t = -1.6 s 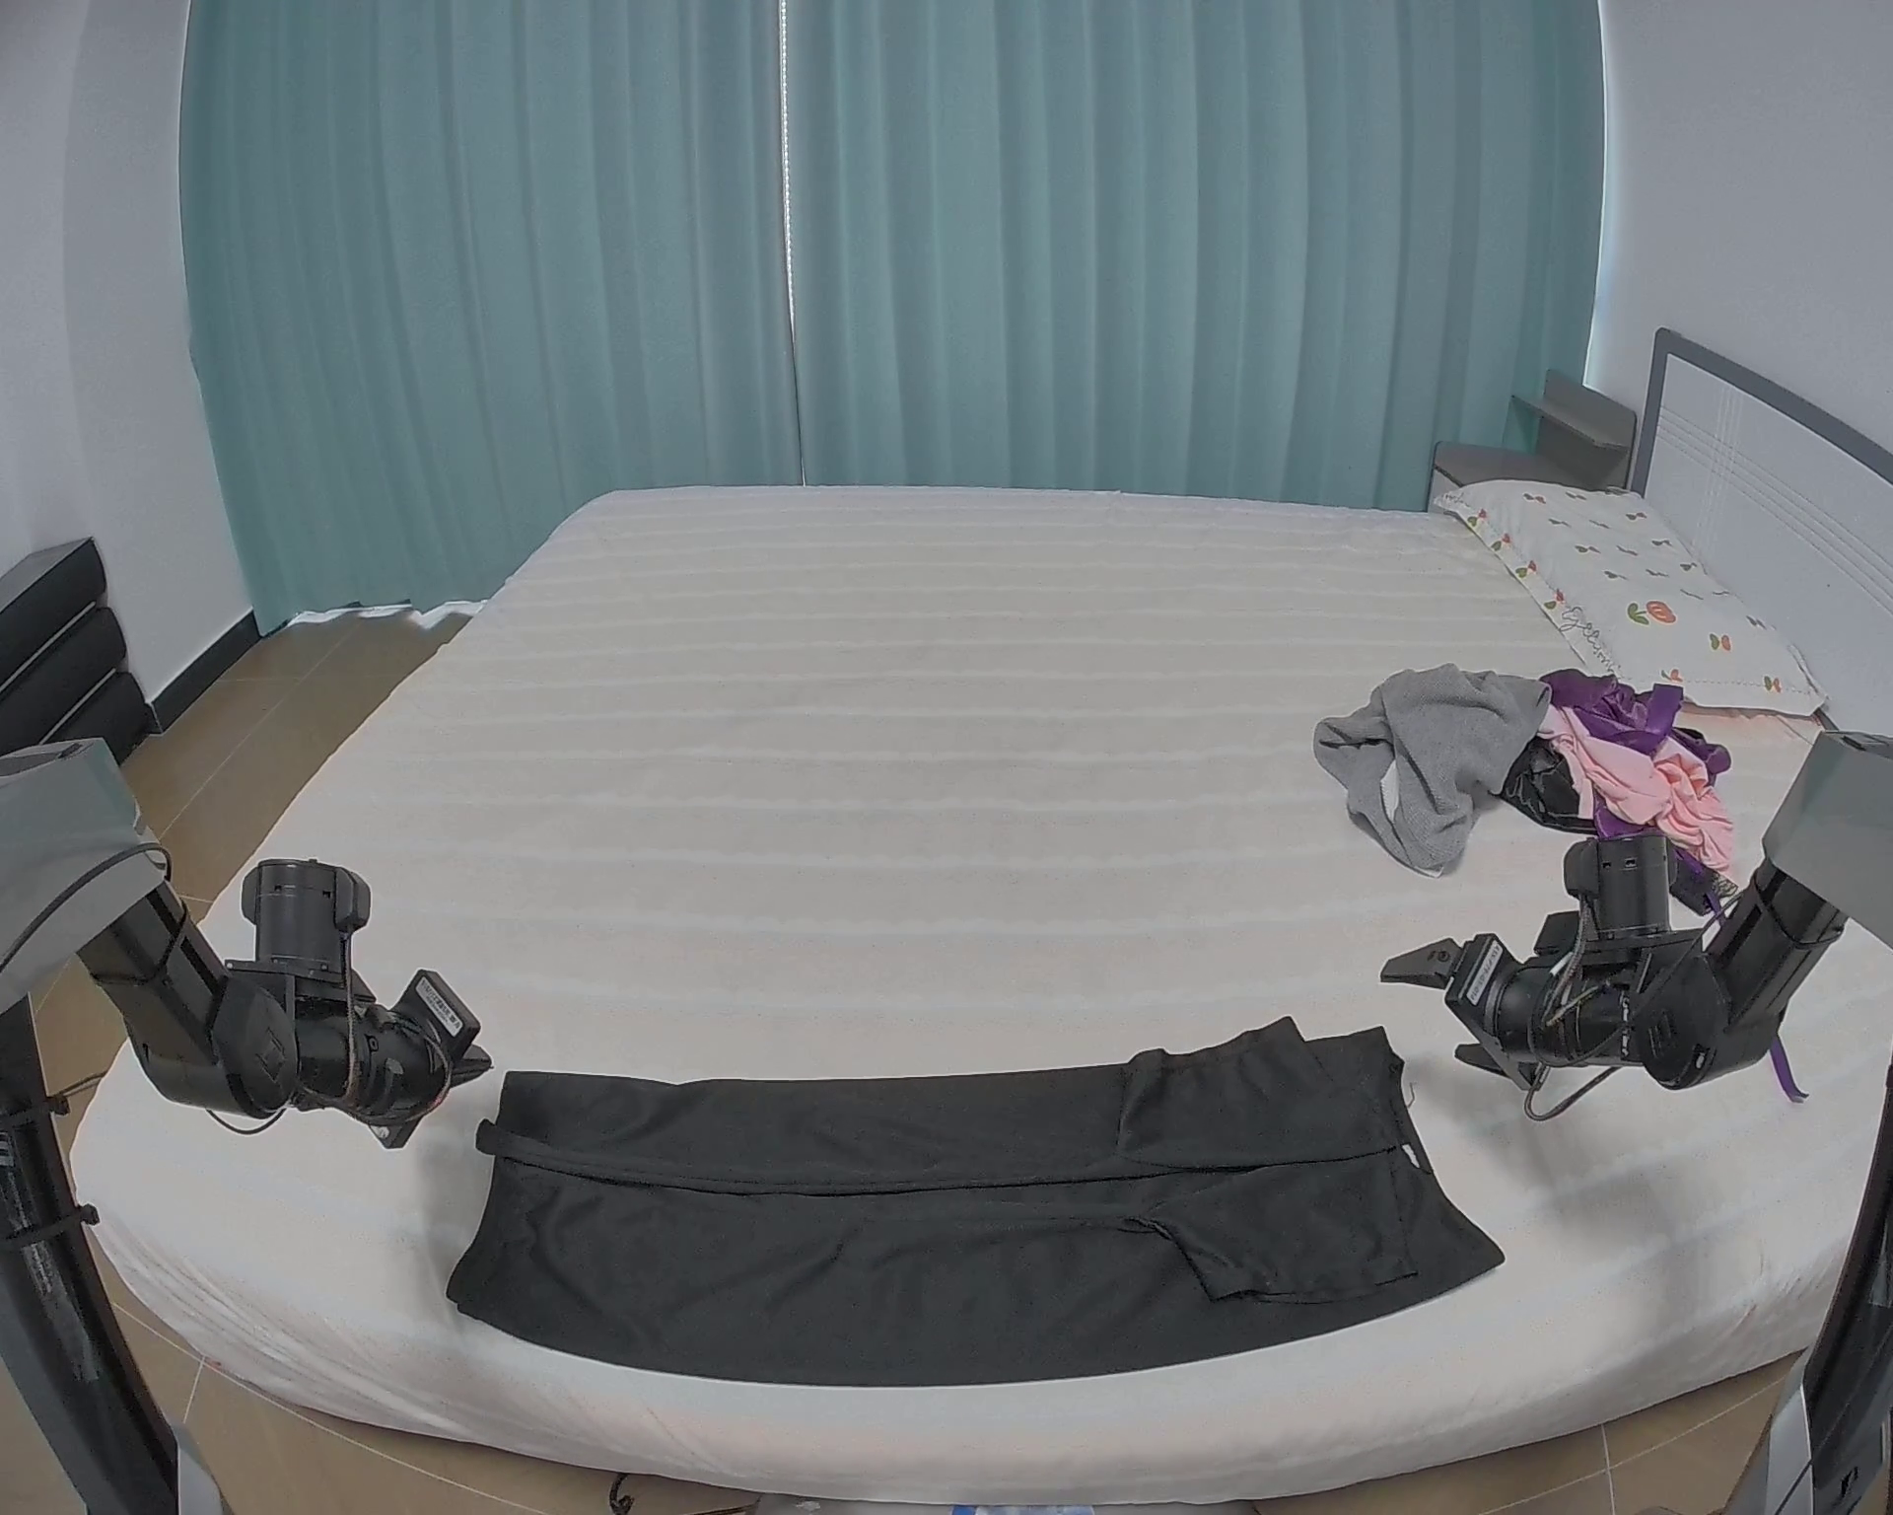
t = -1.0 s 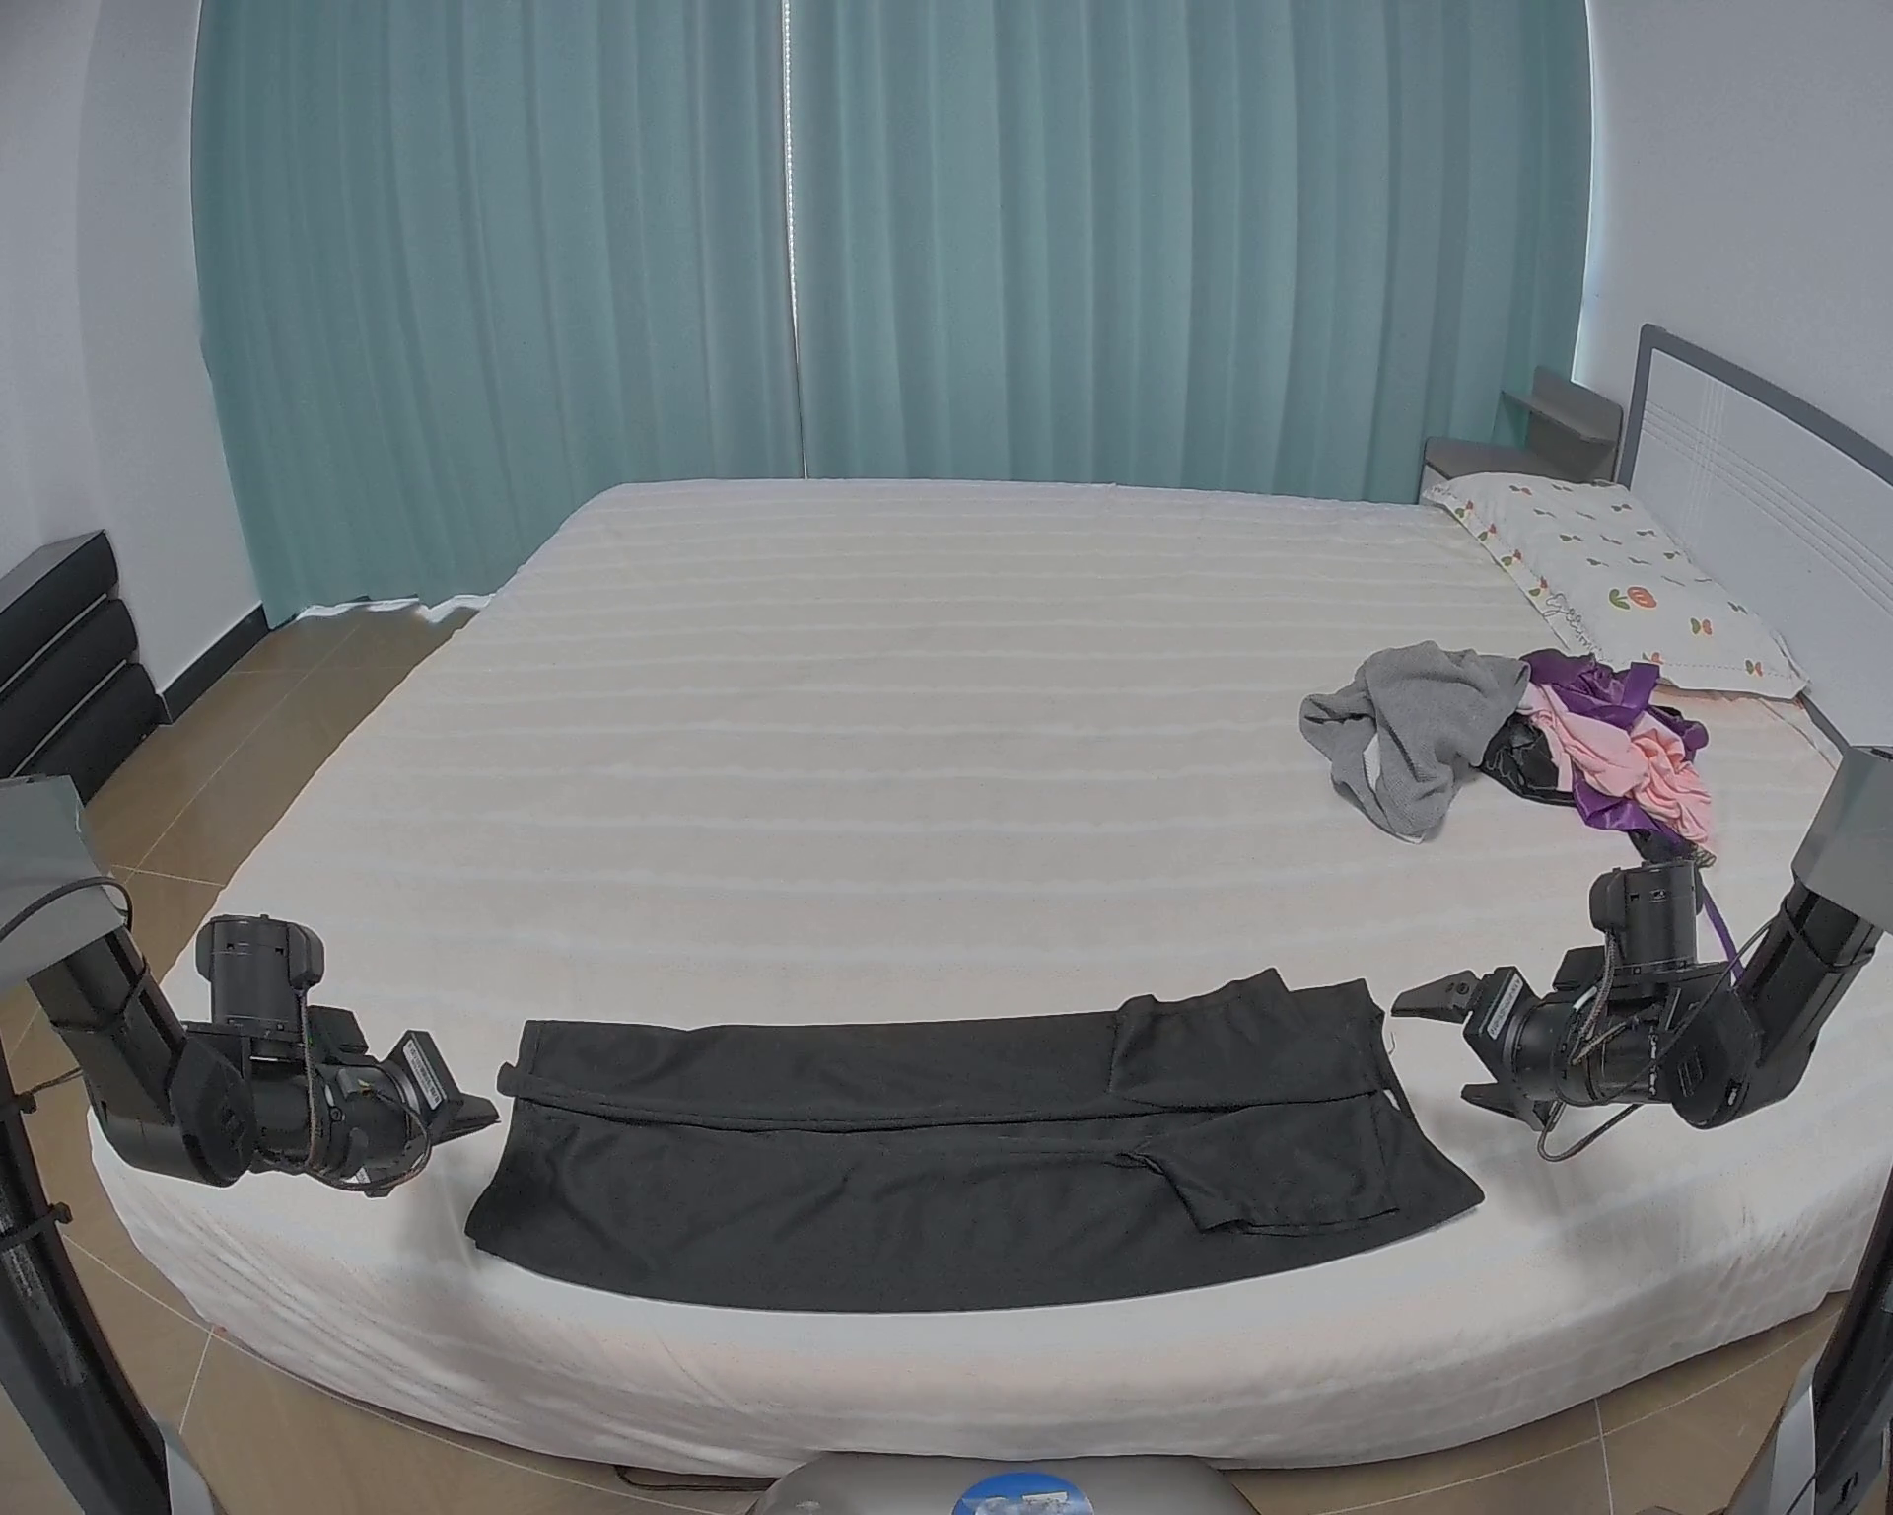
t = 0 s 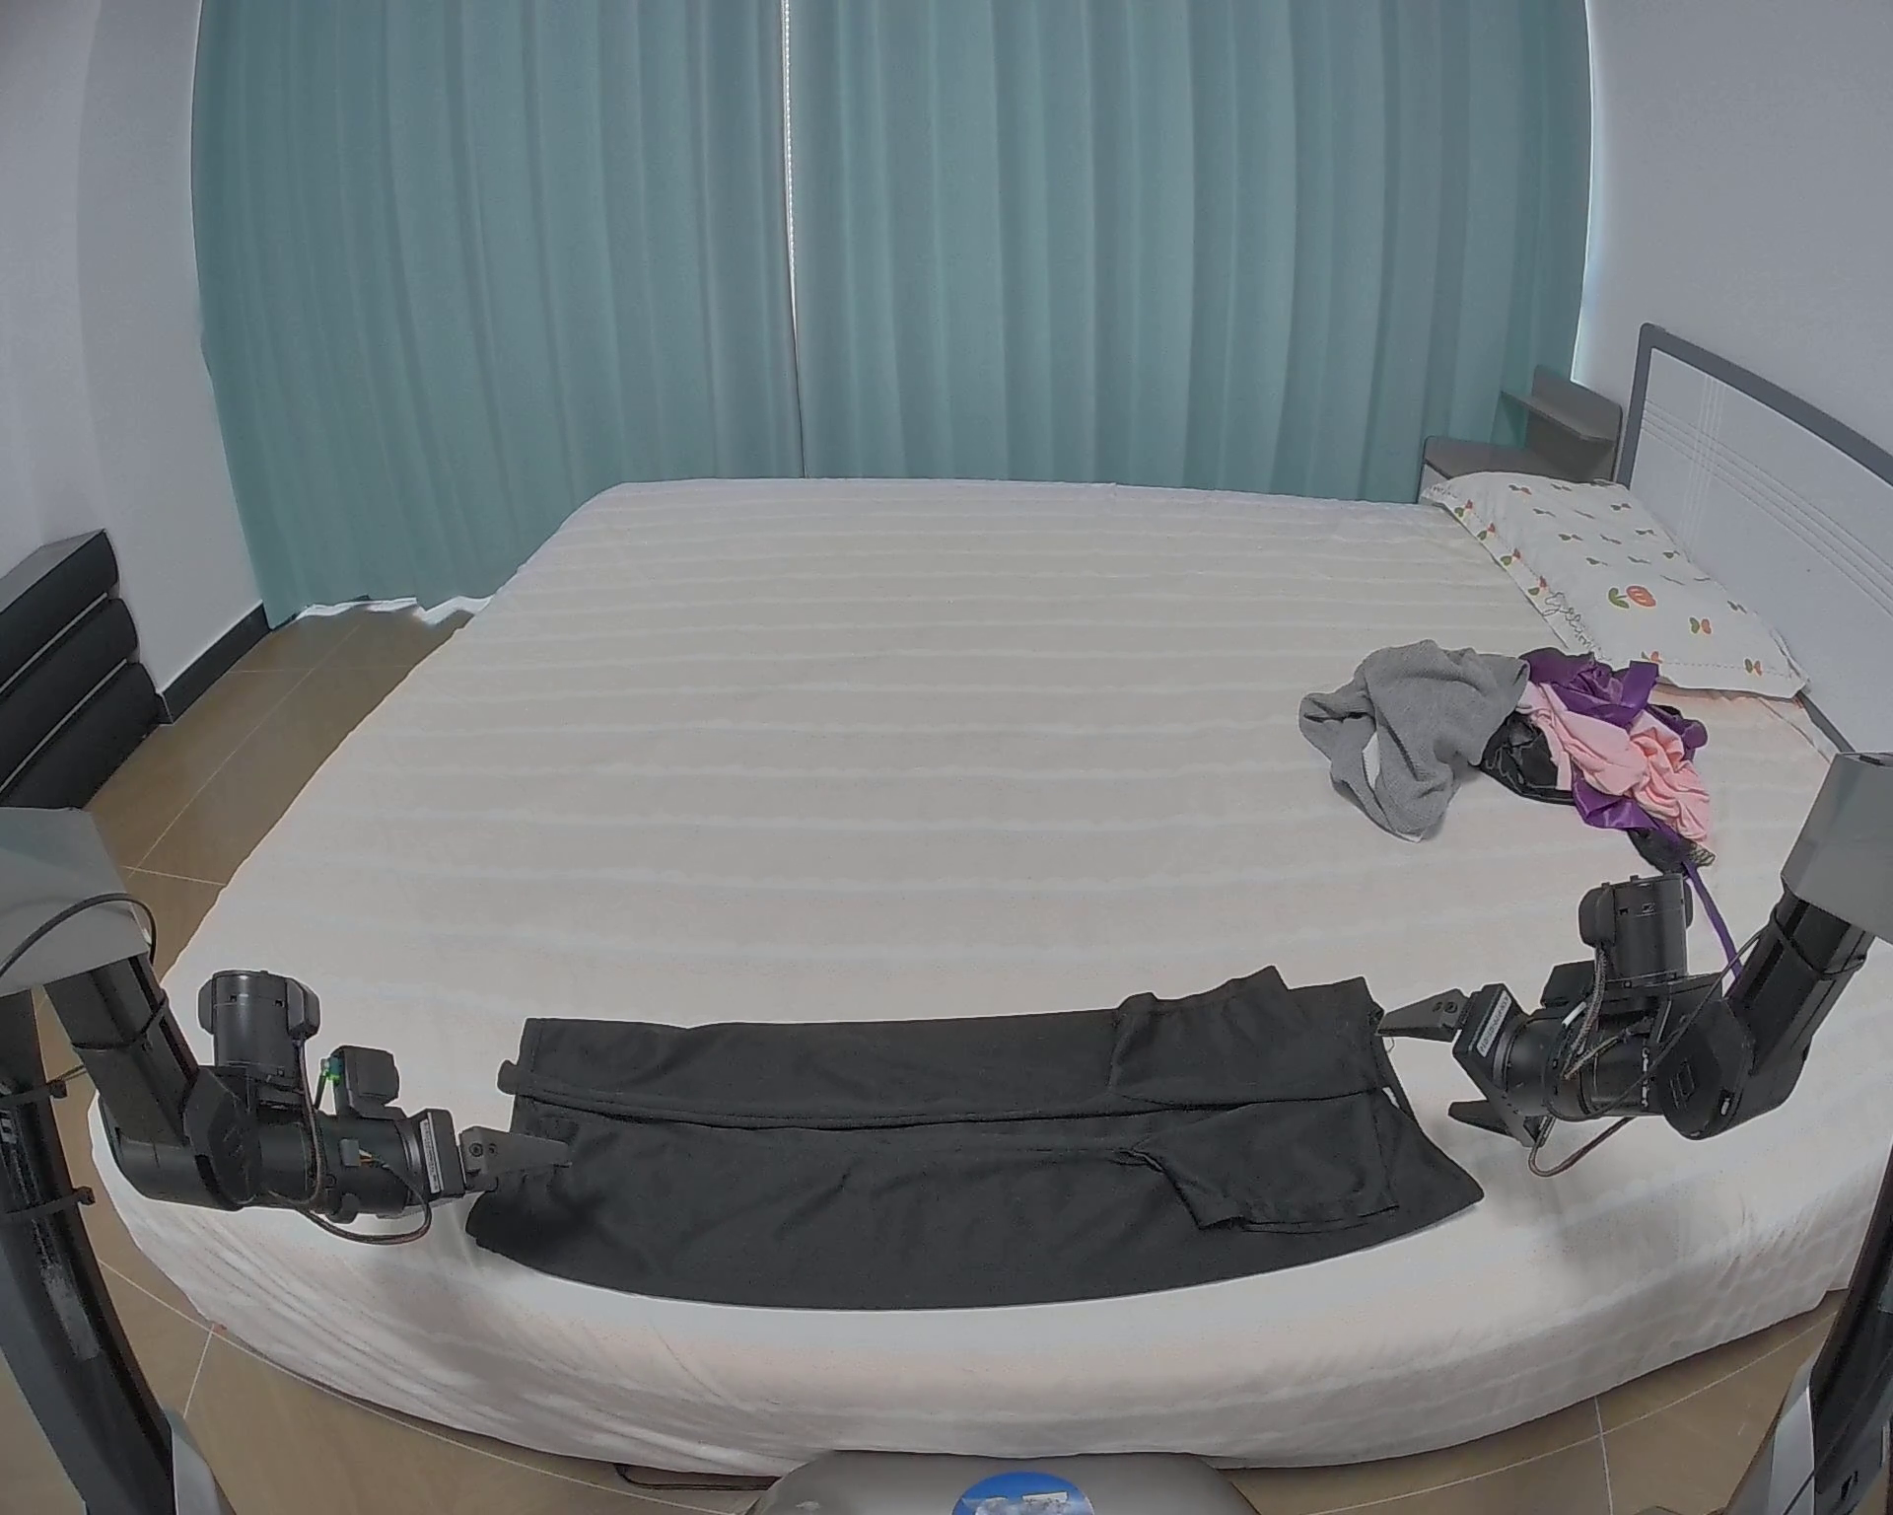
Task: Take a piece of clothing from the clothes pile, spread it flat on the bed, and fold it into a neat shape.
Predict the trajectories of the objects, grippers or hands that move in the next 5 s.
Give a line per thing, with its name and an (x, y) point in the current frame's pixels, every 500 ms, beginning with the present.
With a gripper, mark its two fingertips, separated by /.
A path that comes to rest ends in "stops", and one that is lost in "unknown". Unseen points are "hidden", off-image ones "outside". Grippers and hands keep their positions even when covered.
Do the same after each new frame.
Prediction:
robot's left gripper: (492, 1180)/(564, 1156) (490, 1200)/(567, 1185) (486, 1209)/(490, 1208) (477, 1245)/(482, 1244) (449, 1254)/(492, 1247) (452, 1190)/(528, 1155) (482, 1137)/(565, 1104) (520, 1154)/(536, 1148) (510, 1163)/(515, 1161) stops
robot's right gripper: (1385, 1032)/(1454, 1112) (1386, 1032)/(1454, 1113) (1387, 1030)/(1455, 1111) (1388, 1030)/(1456, 1111) (1386, 1034)/(1455, 1114) (1381, 1038)/(1450, 1118) (1375, 1044)/(1445, 1123) (1371, 1045)/(1442, 1123) (1344, 1056)/(1418, 1129) (1327, 1057)/(1404, 1119) (1326, 1087)/(1394, 1133)

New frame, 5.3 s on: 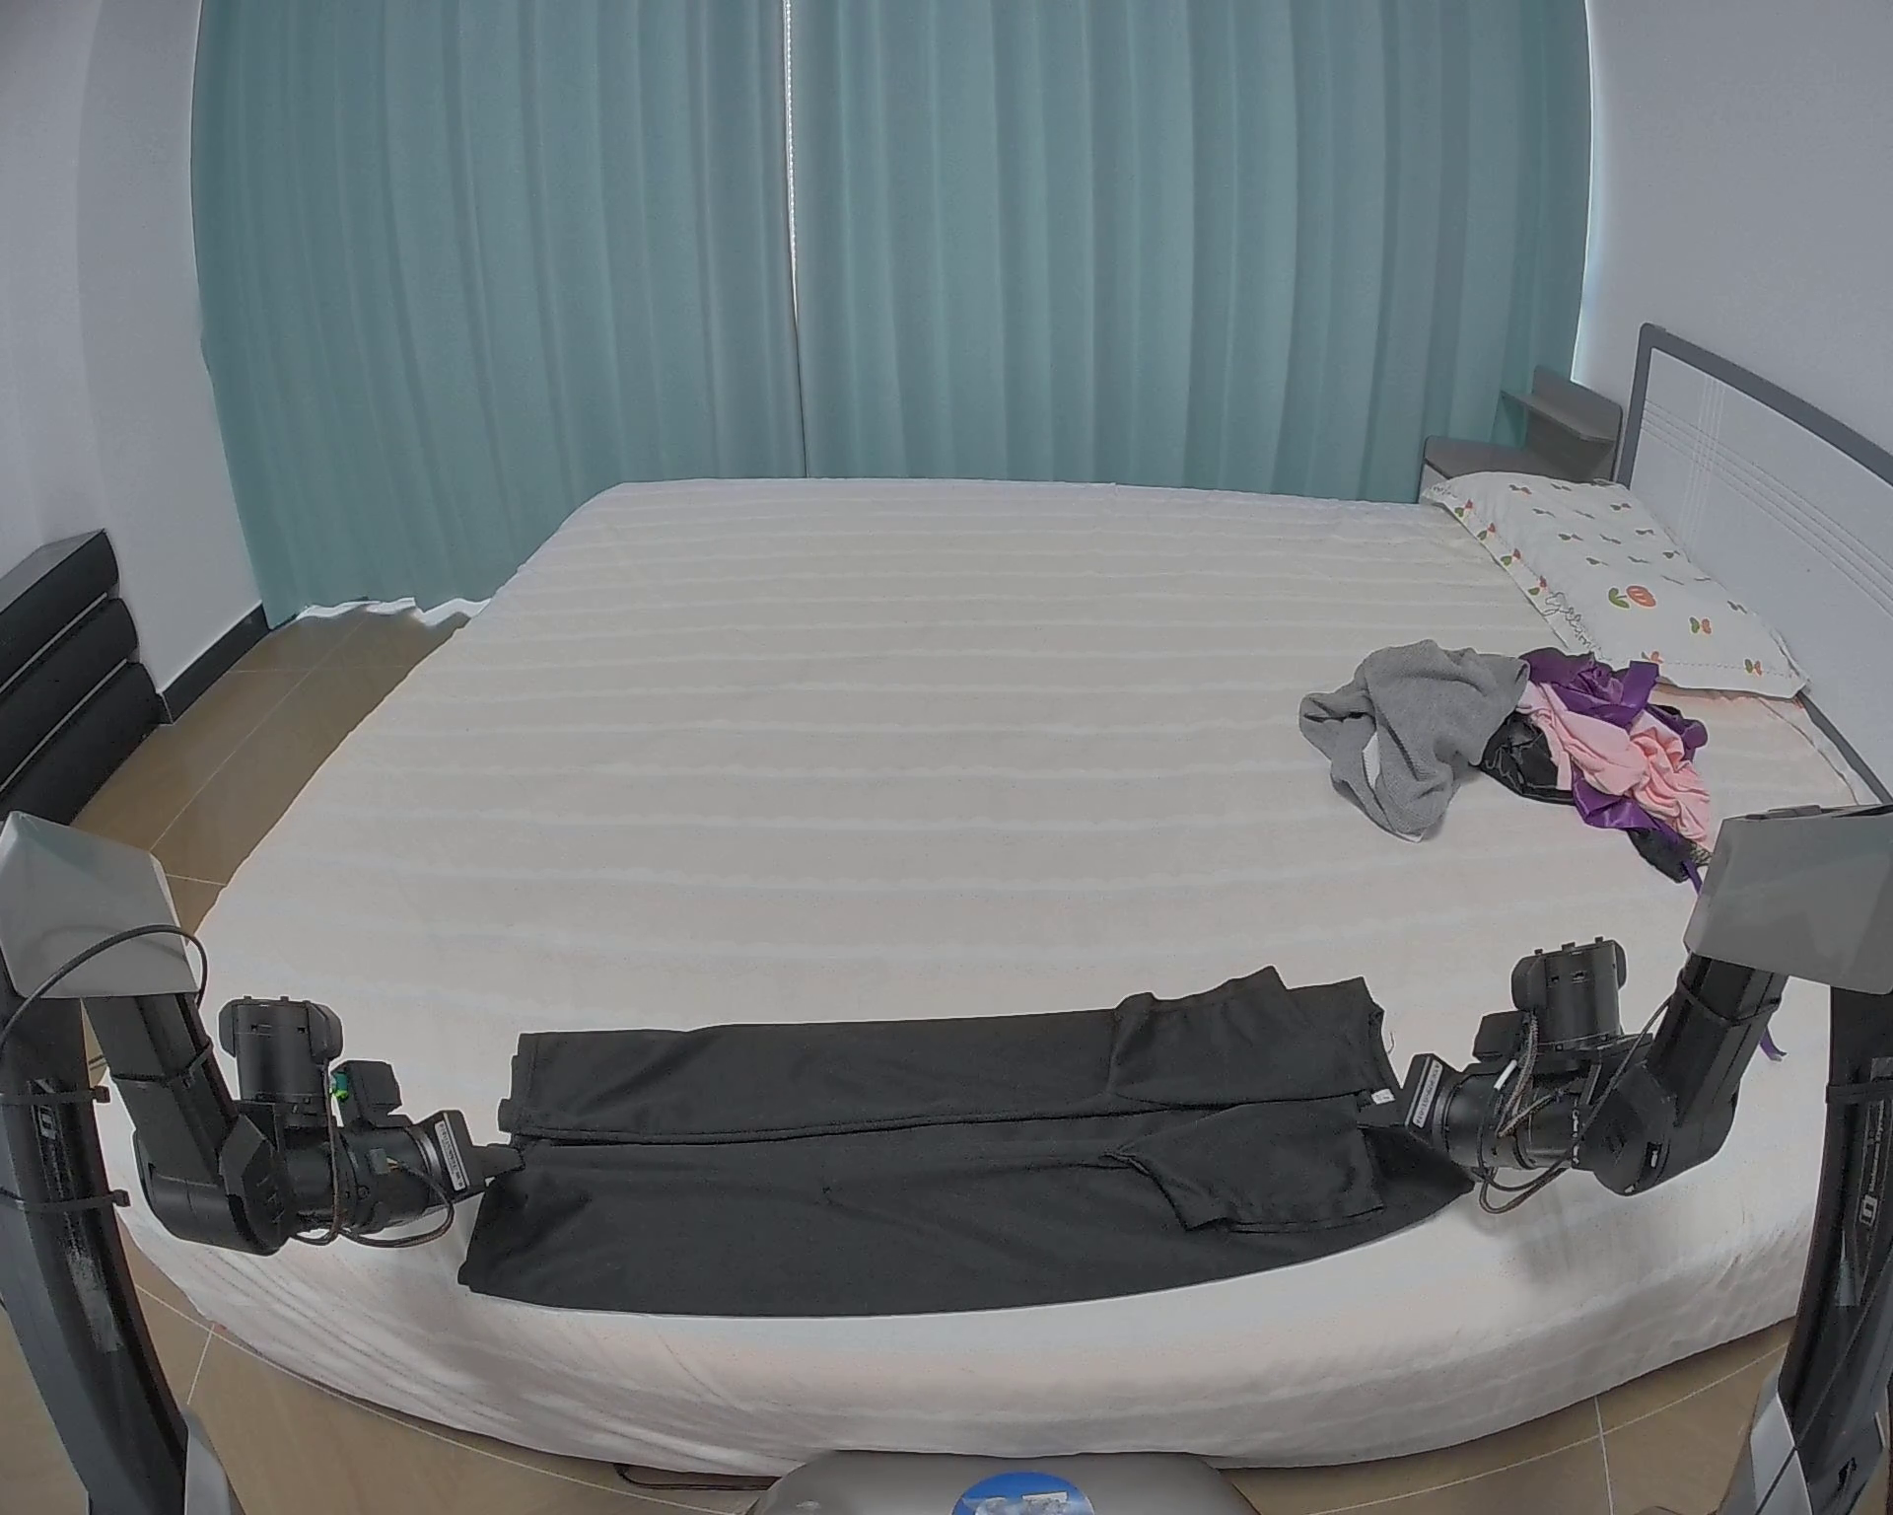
robot's left gripper: (511, 1164)/(517, 1161) (516, 1165)/(522, 1163) (516, 1167)/(522, 1164) (517, 1167)/(523, 1165) (462, 1178)/(547, 1141) (481, 1132)/(558, 1071) (525, 1101)/(529, 1097) (514, 1071)/(519, 1067) (513, 1070)/(517, 1067) (503, 997)/(507, 993) (491, 978)/(495, 973)
robot's right gripper: (1366, 1122)/(1371, 1125) (1389, 1126)/(1393, 1129) (1407, 1128)/(1411, 1131) (1403, 1140)/(1408, 1142) (1380, 1083)/(1457, 1137) (1400, 1036)/(1469, 1107) (1381, 1014)/(1450, 1098) (1318, 1017)/(1396, 1097) (1336, 1050)/(1349, 1063) (1348, 940)/(1352, 946) (1354, 934)/(1358, 940)

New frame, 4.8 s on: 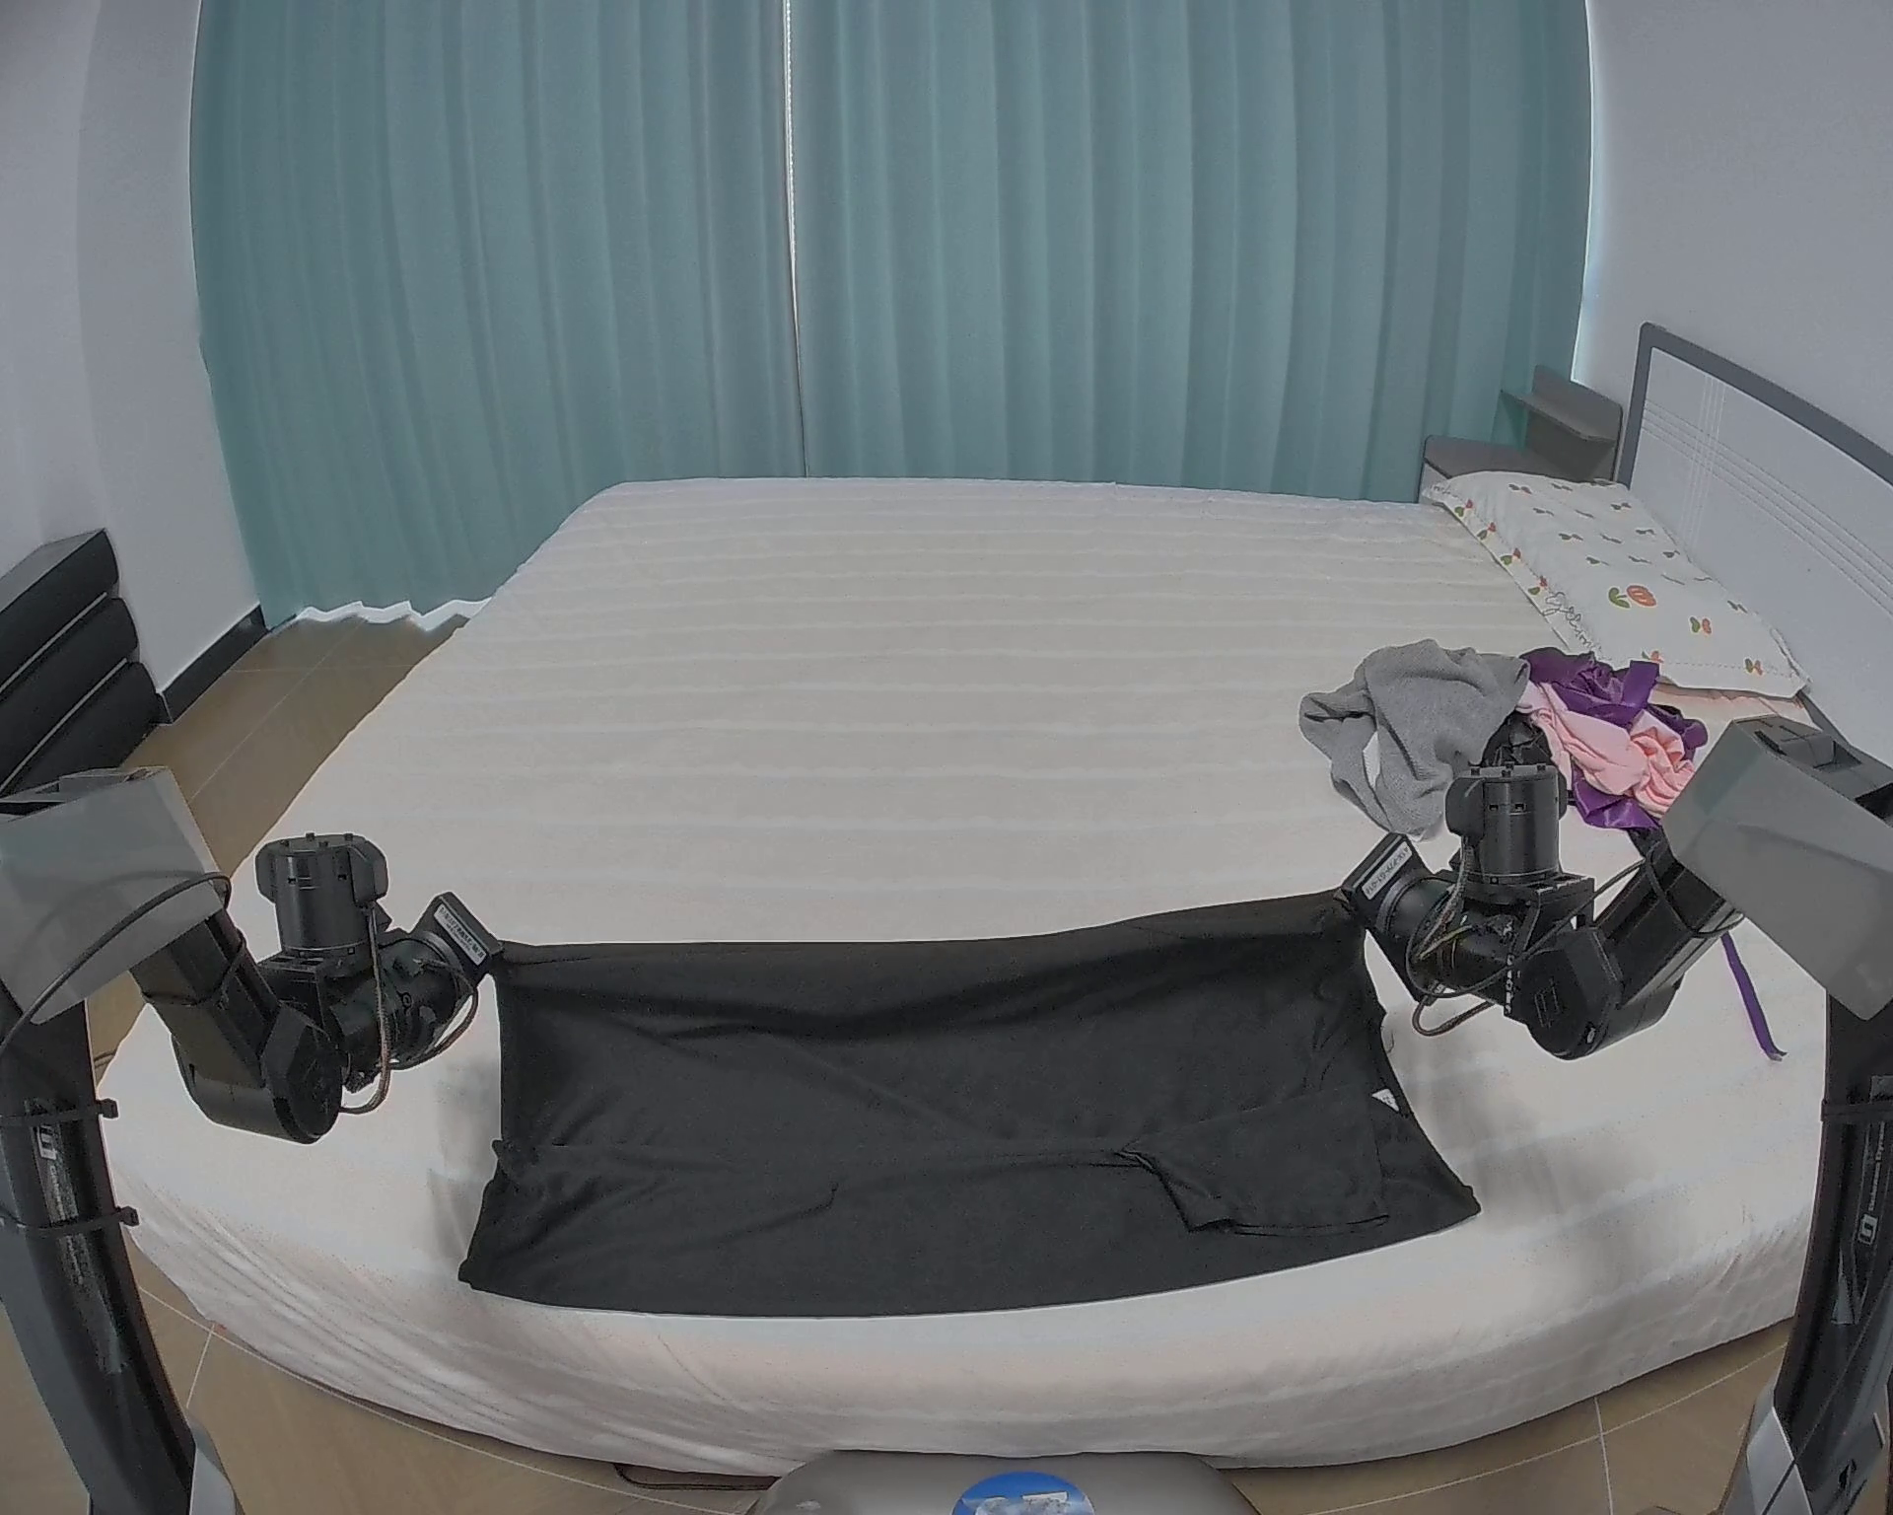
black garment: (955, 1115) (961, 1145) (964, 1164) stops
robot's left gripper: (489, 952)/(493, 947) (492, 1051)/(496, 1047) (501, 1143)/(506, 1140) (454, 1144)/(539, 1080) (483, 1062)/(561, 989) (517, 1050)/(521, 1045) (504, 1054)/(508, 1050) (505, 1058)/(509, 1054) (483, 1081)/(545, 1014) (489, 1072)/(559, 994) (505, 1128)/(590, 1089)
robot's right gripper: (1347, 903)/(1352, 910) (1366, 1000)/(1372, 1006) (1363, 1068)/(1368, 1073) (1352, 979)/(1425, 1061) (1366, 956)/(1430, 1041) (1350, 959)/(1413, 1041) (1351, 983)/(1385, 1024) (1380, 997)/(1383, 1002) (1368, 948)/(1419, 1023) (1415, 976)/(1474, 1069) (1423, 995)/(1476, 1089)

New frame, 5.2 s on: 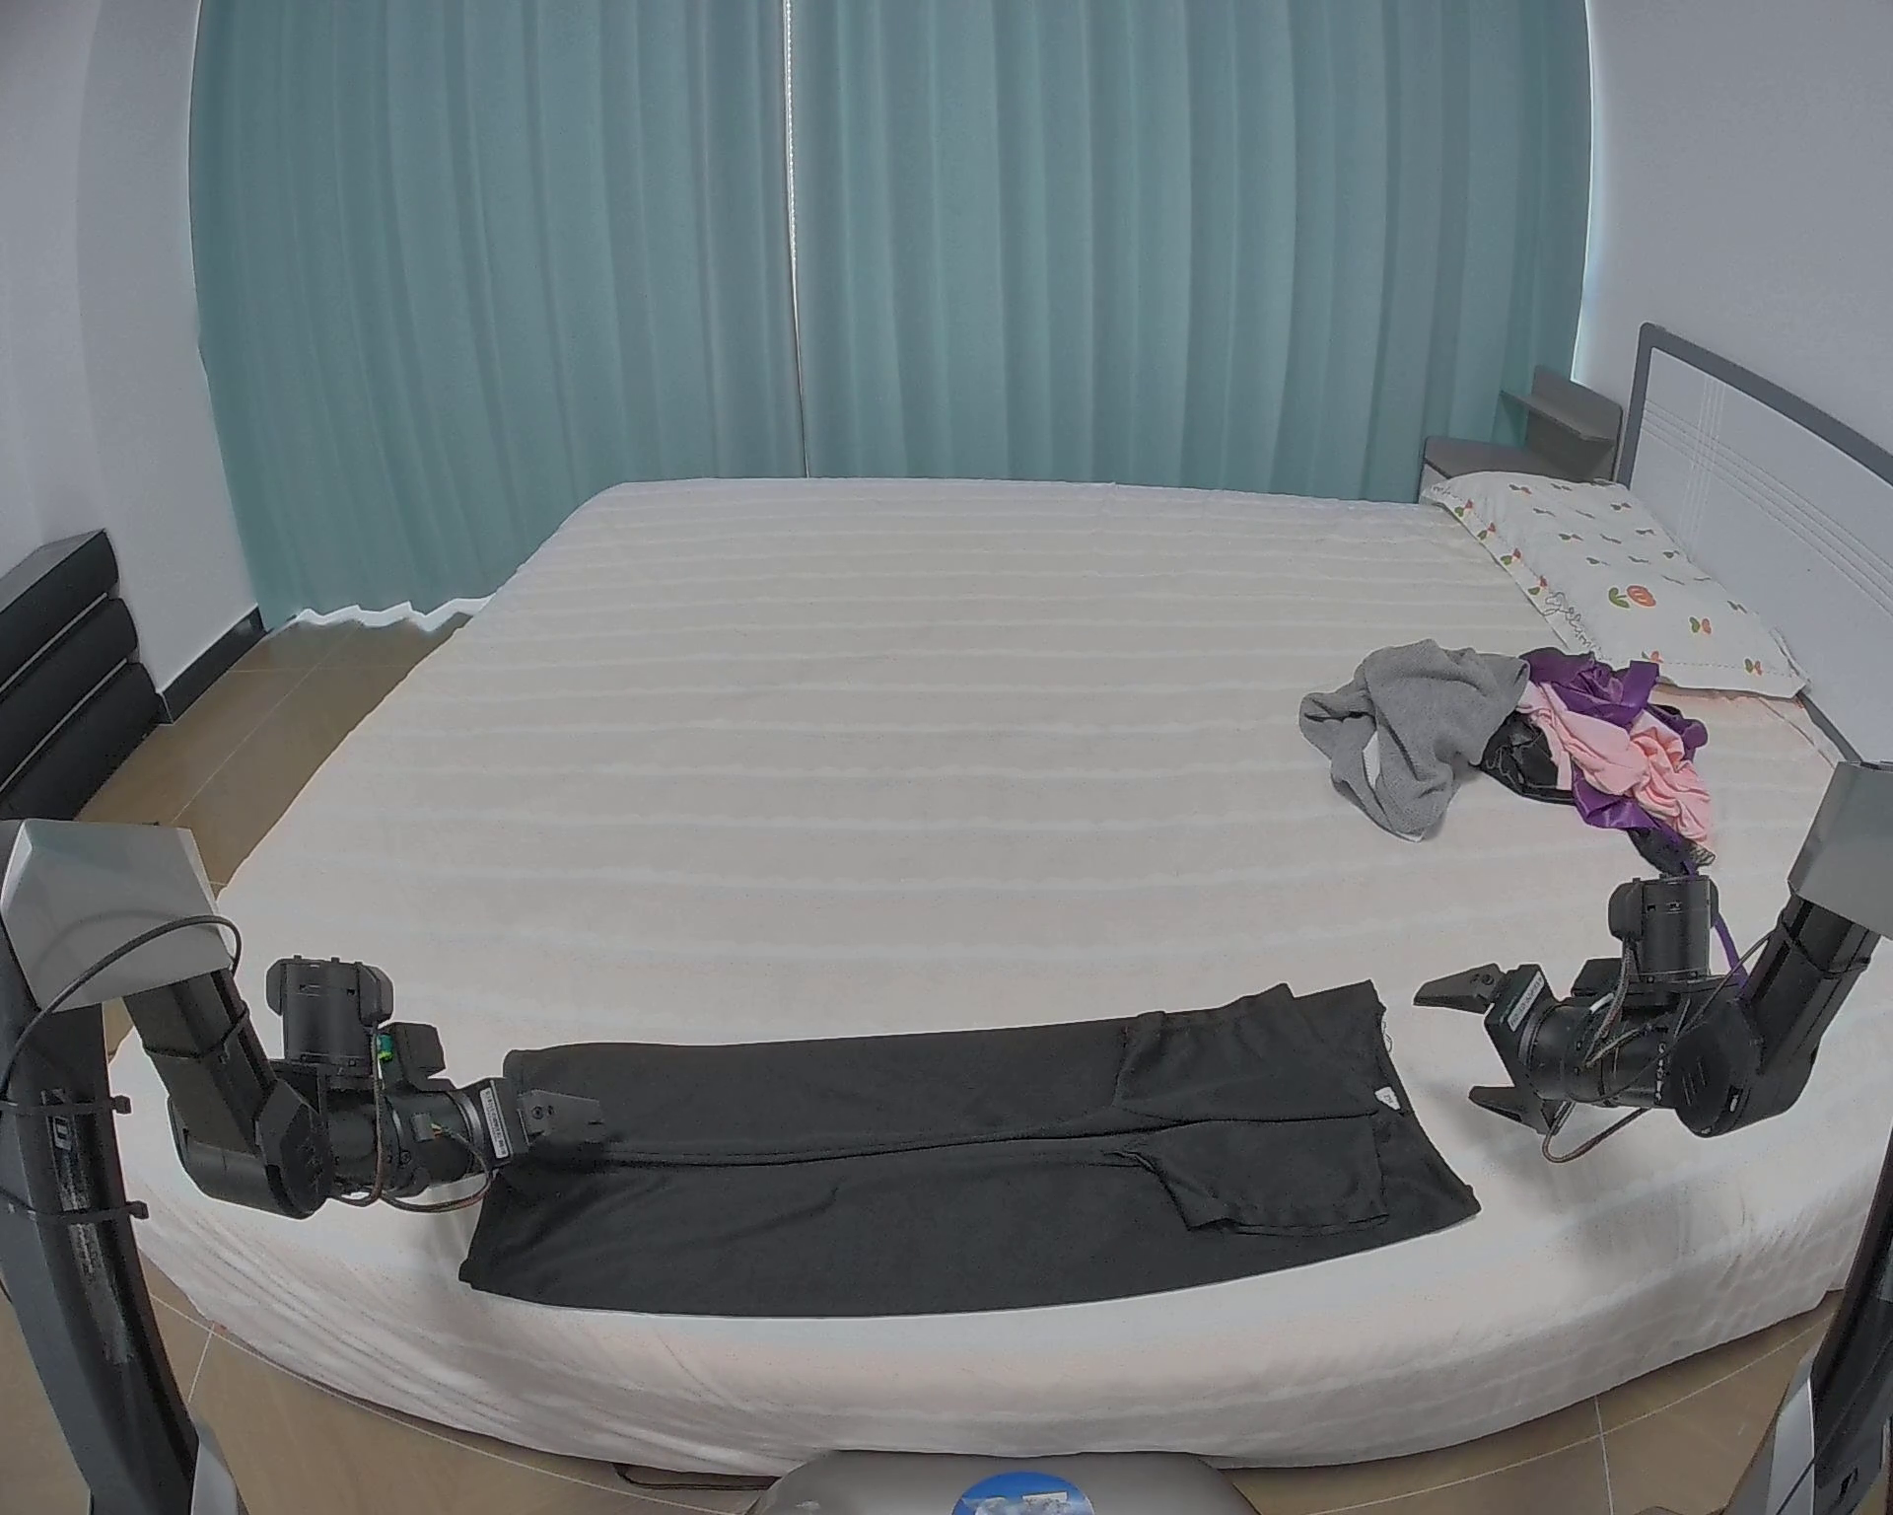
black garment: (964, 1166) (964, 1166) (964, 1166) (964, 1166) (964, 1166) (952, 1163) (950, 1148) (961, 1115) (908, 1113) (855, 1111) (790, 1104)
robot's left gripper: (507, 1142)/(596, 1113) (496, 1157)/(593, 1142) (488, 1146)/(587, 1131) (512, 1161)/(600, 1149) (543, 1154)/(552, 1153) (517, 1121)/(525, 1119) (517, 1115)/(526, 1113) (546, 1090)/(554, 1088) (582, 1065)/(591, 1062) (667, 1045)/(676, 1042) (770, 998)/(780, 995)

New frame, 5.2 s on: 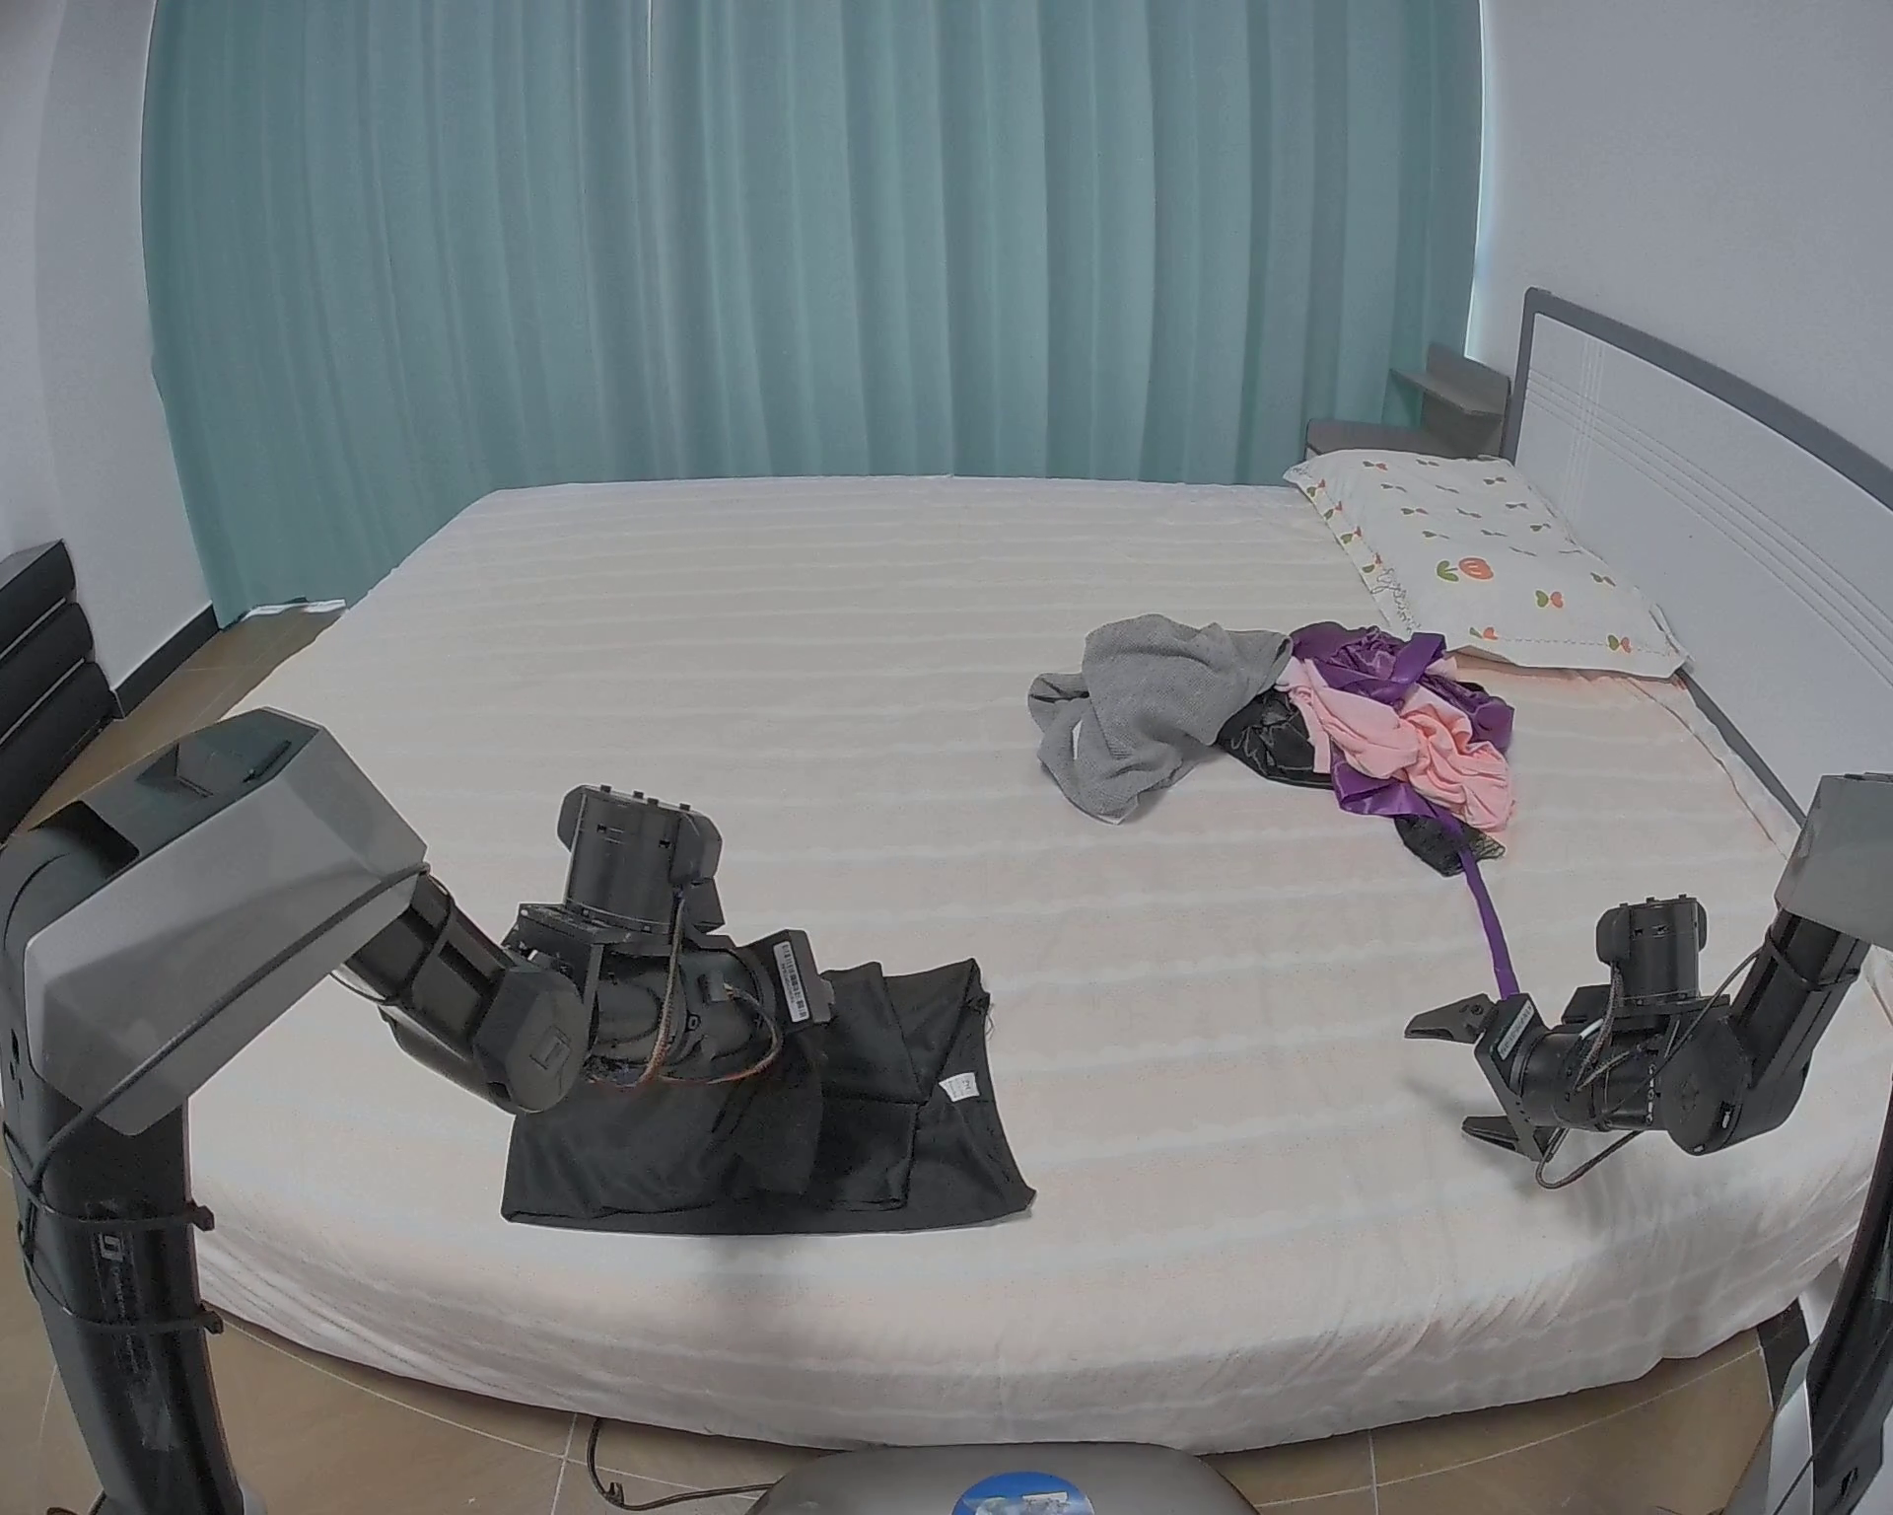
black garment: (760, 1101) (760, 1115) (763, 1121) (763, 1121) (790, 1121) (893, 1129) (916, 1137) (919, 1139) (965, 1144) (1001, 1148) (1003, 1148)
robot's left gripper: (808, 998)/(818, 994) (865, 987)/(876, 982) (848, 1035)/(968, 977) (763, 1023)/(874, 944) (649, 1076)/(729, 975) (612, 1151)/(676, 1041) stops
robot's right gripper: (1409, 1035)/(1465, 1126) (1404, 1038)/(1460, 1129) (1403, 1040)/(1460, 1130) (1403, 1043)/(1460, 1134) (1398, 1040)/(1457, 1127) (1377, 1067)/(1441, 1151) (1326, 1085)/(1403, 1159) (1149, 1103)/(1266, 1148) (1073, 1122)/(1207, 1137) (1116, 1142)/(1254, 1134) (1221, 1160)/(1354, 1153)

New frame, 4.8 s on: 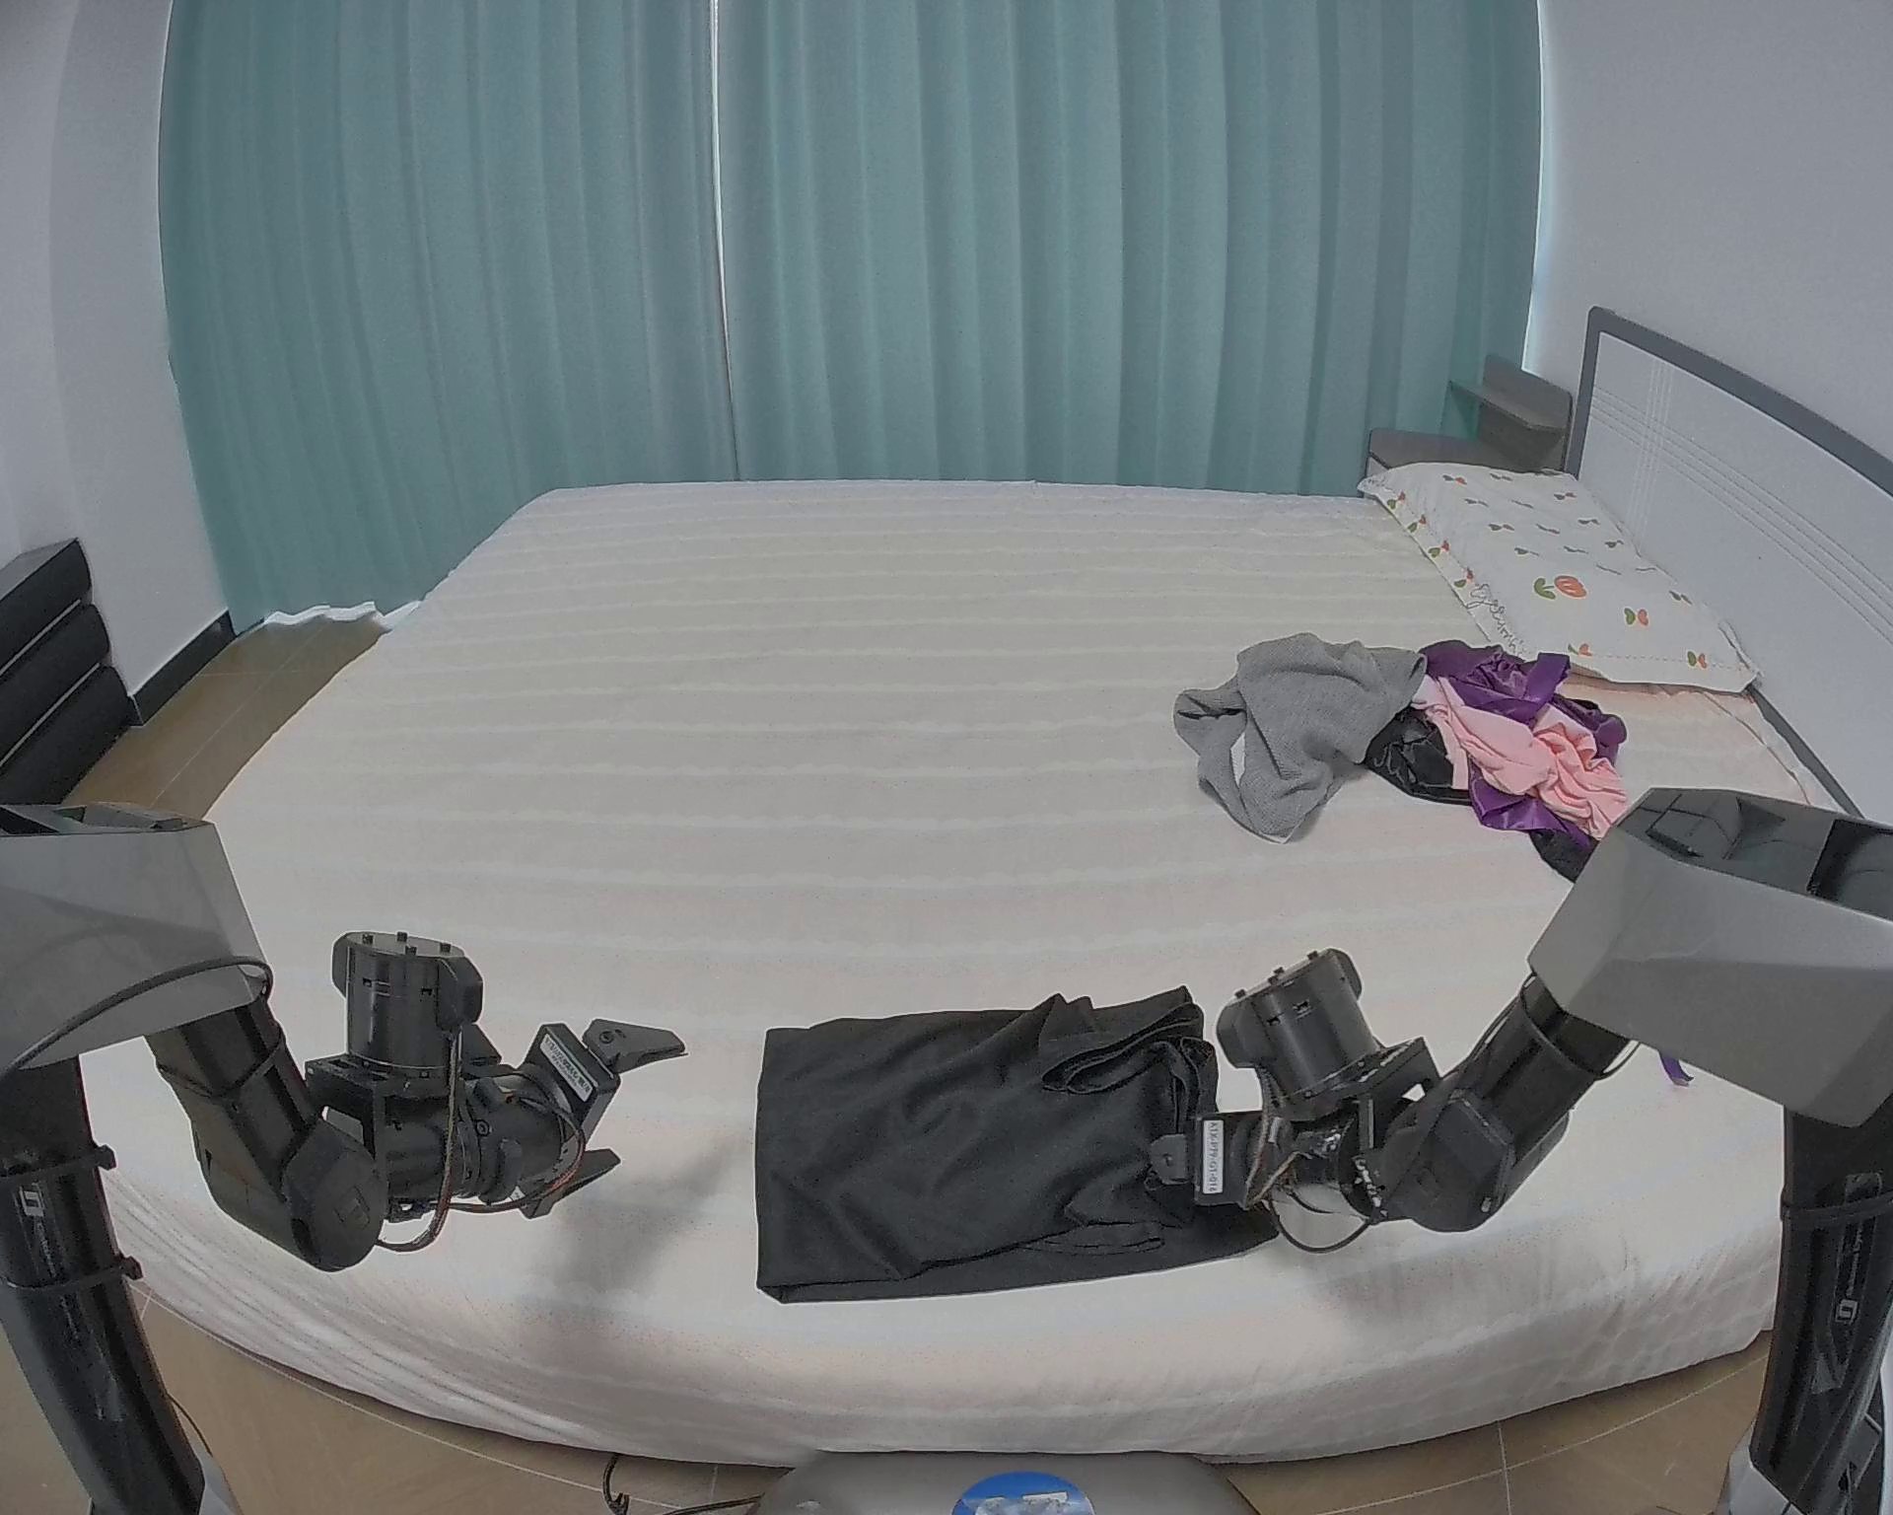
black garment: (1003, 1148) (1003, 1148) (1003, 1148) (1003, 1148) (1032, 1157) stops
robot's right gripper: (1167, 1152)/(1303, 1142) (1244, 1138)/(1371, 1141) (1114, 1028)/(1241, 1060) (990, 1066)/(1121, 1091) (960, 1074)/(1091, 1097) (1008, 1030)/(1134, 1061) (1150, 952)/(1258, 999) (1119, 941)/(1225, 987) (1199, 975)/(1205, 978) (1205, 979)/(1232, 989) (1197, 1025)/(1297, 1071)

